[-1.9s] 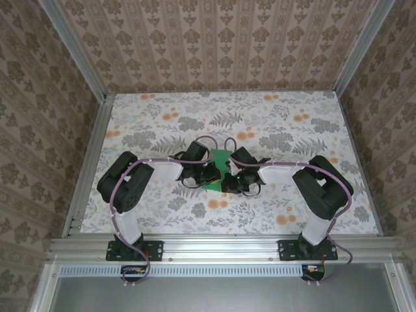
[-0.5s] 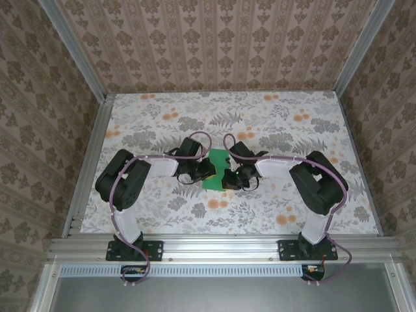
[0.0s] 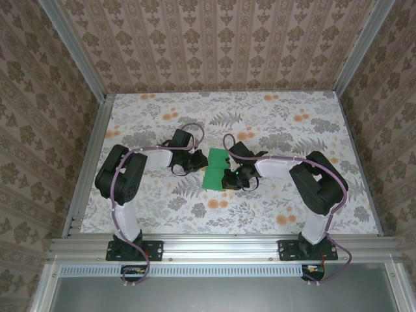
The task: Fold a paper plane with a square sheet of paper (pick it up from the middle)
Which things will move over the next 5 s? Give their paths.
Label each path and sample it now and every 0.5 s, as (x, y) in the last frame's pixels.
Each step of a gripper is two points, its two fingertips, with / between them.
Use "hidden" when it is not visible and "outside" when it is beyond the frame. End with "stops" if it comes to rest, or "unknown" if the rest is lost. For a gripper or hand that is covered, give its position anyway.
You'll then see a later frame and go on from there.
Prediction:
robot's left gripper: (206, 166)/(207, 165) (204, 156)/(205, 155) (212, 170)/(214, 169) (213, 170)/(214, 169) (213, 170)/(214, 170) (214, 170)/(216, 170) (214, 172)/(216, 171) (214, 172)/(215, 171) (214, 172)/(215, 172) (214, 168)/(218, 167) (207, 171)/(213, 169)
robot's right gripper: (225, 188)/(226, 188) (225, 187)/(226, 188) (226, 178)/(228, 179) (220, 177)/(223, 177) (219, 179)/(221, 179) (220, 180)/(222, 180) (221, 180)/(223, 181) (224, 184)/(226, 184) (231, 189)/(232, 189) (228, 169)/(233, 169) (223, 173)/(230, 173)

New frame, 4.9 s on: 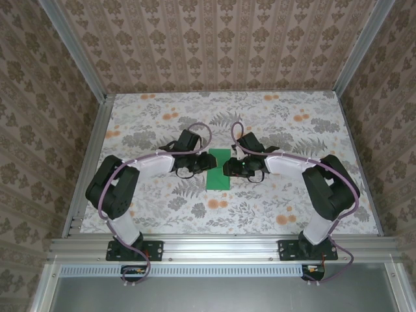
green paper sheet: (218, 169) (218, 169) (218, 168) (218, 167) (218, 165) (206, 160) (177, 158) (179, 157) (180, 157) (187, 159) (195, 162)
robot's left gripper: (211, 167)/(215, 165) (208, 171)/(214, 167) (210, 171)/(218, 165) (212, 171)/(217, 168) (216, 167)/(217, 167) (207, 157)/(207, 157) (175, 150)/(176, 150) (174, 154)/(175, 154) (190, 164)/(191, 164) (202, 167)/(207, 171) (199, 155)/(210, 155)
robot's right gripper: (224, 173)/(232, 173) (224, 168)/(226, 169) (226, 165)/(227, 165) (227, 163)/(227, 164) (228, 163)/(229, 164) (238, 153)/(251, 157) (252, 150)/(271, 153) (260, 151)/(281, 155) (270, 152)/(292, 159) (272, 153)/(294, 161) (260, 158)/(280, 165)

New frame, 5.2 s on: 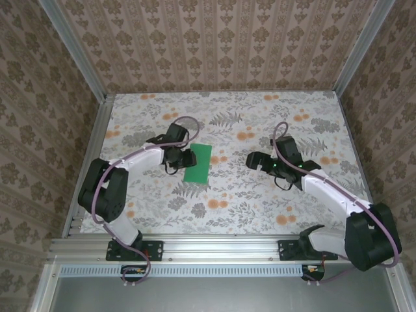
green paper sheet: (198, 163) (198, 163) (198, 162) (206, 164) (218, 168) (218, 168) (218, 169) (220, 172) stops
robot's left gripper: (188, 164)/(193, 163) (192, 166)/(194, 166) (188, 159)/(191, 159) (197, 163)/(199, 163) (207, 168)/(209, 167) (207, 168)/(209, 167) (207, 169)/(210, 167) (206, 168)/(210, 166) (208, 162)/(211, 161) (212, 165)/(214, 164) (213, 165)/(215, 164)
robot's right gripper: (249, 161)/(268, 167) (224, 168)/(243, 173) (217, 171)/(235, 175) (216, 171)/(234, 176) (221, 181)/(233, 187) (221, 182)/(229, 187) (229, 186)/(230, 186) (232, 189)/(233, 190) (234, 193)/(235, 193) (233, 190)/(234, 190) (222, 178)/(222, 178)

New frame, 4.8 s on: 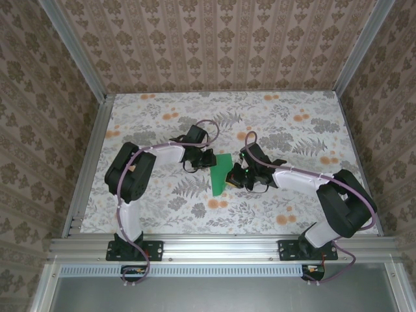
robot's left gripper: (212, 165)/(214, 164) (213, 165)/(215, 164) (213, 165)/(215, 164) (214, 165)/(215, 164) (215, 165)/(216, 164) (215, 165)/(216, 164) (215, 165)/(216, 164) (215, 165)/(217, 164) (215, 164)/(217, 164) (192, 161)/(195, 160) (193, 166)/(197, 165)
robot's right gripper: (226, 181)/(227, 182) (219, 175)/(219, 176) (217, 176)/(218, 176) (216, 175)/(216, 175) (217, 176)/(217, 176) (218, 177)/(218, 177) (217, 176)/(217, 176) stops

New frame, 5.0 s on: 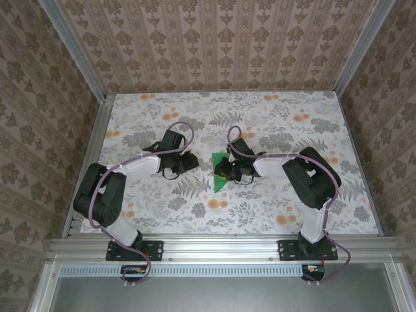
robot's left gripper: (193, 166)/(196, 165) (207, 176)/(209, 175) (217, 183)/(218, 183) (219, 187)/(220, 186) (218, 187)/(220, 186) (215, 186)/(216, 185) (217, 186)/(218, 186) (219, 189)/(220, 188) stops
robot's right gripper: (216, 173)/(218, 175) (217, 174)/(218, 175) (217, 174)/(218, 175) (217, 174)/(218, 175) (217, 174)/(218, 175) (217, 174)/(218, 175) (217, 174)/(218, 175) (217, 174)/(218, 175) (218, 174)/(218, 175) (221, 170)/(223, 170) (228, 179)/(228, 179)

